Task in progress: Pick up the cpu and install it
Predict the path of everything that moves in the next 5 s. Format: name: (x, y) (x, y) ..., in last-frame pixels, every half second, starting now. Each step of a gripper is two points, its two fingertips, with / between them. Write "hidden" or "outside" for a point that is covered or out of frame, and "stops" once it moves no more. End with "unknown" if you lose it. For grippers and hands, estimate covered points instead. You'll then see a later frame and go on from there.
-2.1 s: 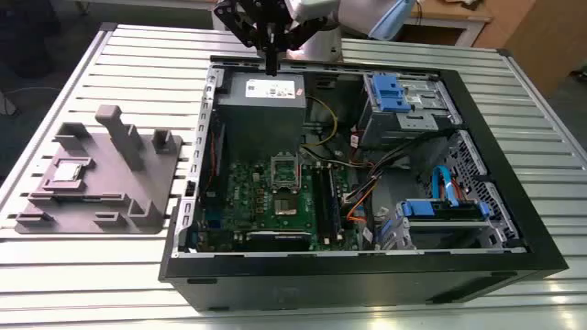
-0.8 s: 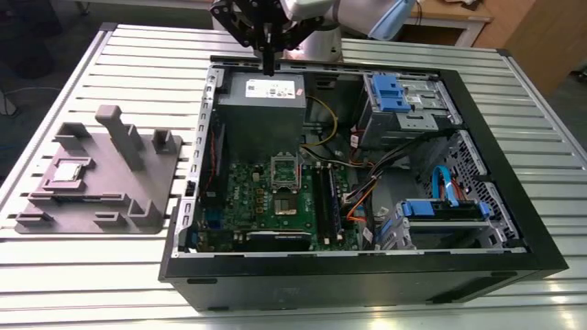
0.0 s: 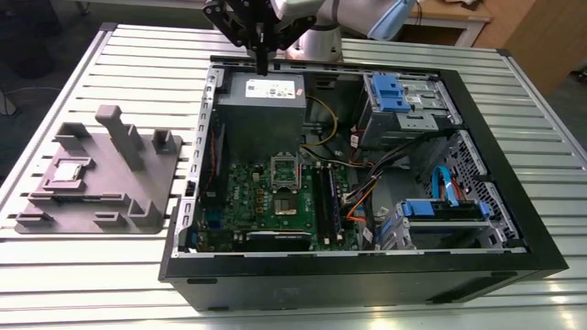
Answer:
gripper: (264, 75)/(263, 75) (263, 75)/(263, 75) (262, 75)/(262, 75) (260, 74)/(259, 74) (256, 74)/(256, 74) (253, 74)/(253, 74) (250, 74)/(250, 74) (248, 74)/(248, 74) stops

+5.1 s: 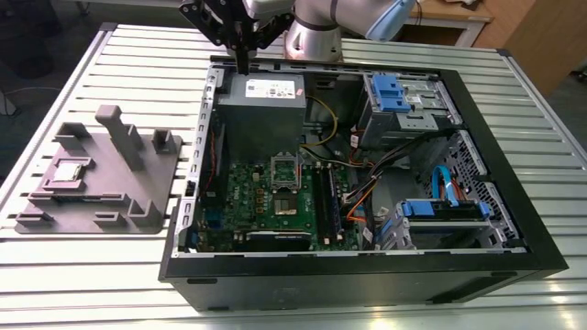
gripper: (245, 74)/(245, 74) (245, 74)/(245, 74) (245, 74)/(245, 74) (242, 74)/(242, 74) (238, 74)/(238, 74) (233, 74)/(233, 74) (230, 74)/(230, 74) (229, 74)/(229, 74) stops

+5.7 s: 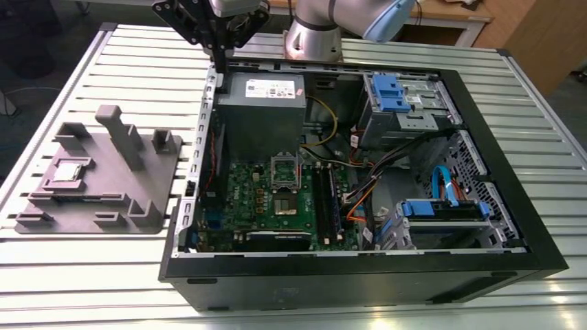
gripper: (224, 74)/(224, 74) (222, 74)/(222, 74) (216, 74)/(216, 74) (210, 74)/(210, 74) (204, 74)/(204, 74) (199, 74)/(199, 74) (190, 74)/(190, 74) (184, 74)/(184, 74) (180, 74)/(180, 74) stops

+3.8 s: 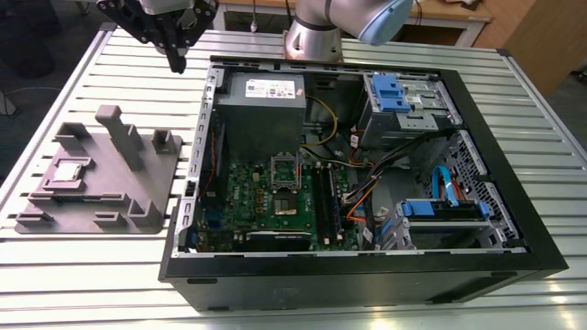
gripper: (181, 74)/(181, 74) (179, 74)/(179, 74) (178, 74)/(178, 74) (175, 74)/(175, 74) (171, 74)/(171, 74) (166, 74)/(166, 74) (160, 74)/(160, 74) (155, 74)/(155, 74) stops

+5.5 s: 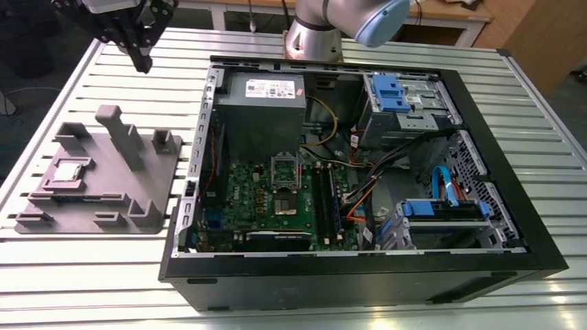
gripper: (147, 74)/(147, 74) (138, 74)/(138, 74) (130, 75)/(129, 75) (124, 75)/(123, 75) (121, 75)/(121, 75) (120, 75)/(120, 75) (120, 75)/(119, 75) (117, 75)/(117, 75) (113, 75)/(113, 75) (107, 75)/(107, 75) (103, 76)/(102, 76)

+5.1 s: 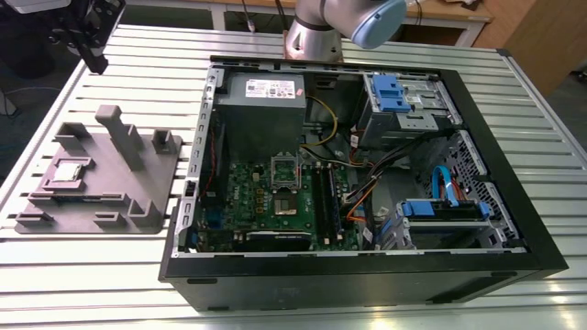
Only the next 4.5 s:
gripper: (102, 76)/(101, 76) (97, 76)/(97, 76) (92, 77)/(91, 77) (90, 77)/(90, 77) (90, 77)/(90, 77) (89, 77)/(89, 77) (88, 81)/(88, 81) (85, 86)/(85, 86) (74, 92)/(74, 92) (64, 99)/(64, 99)

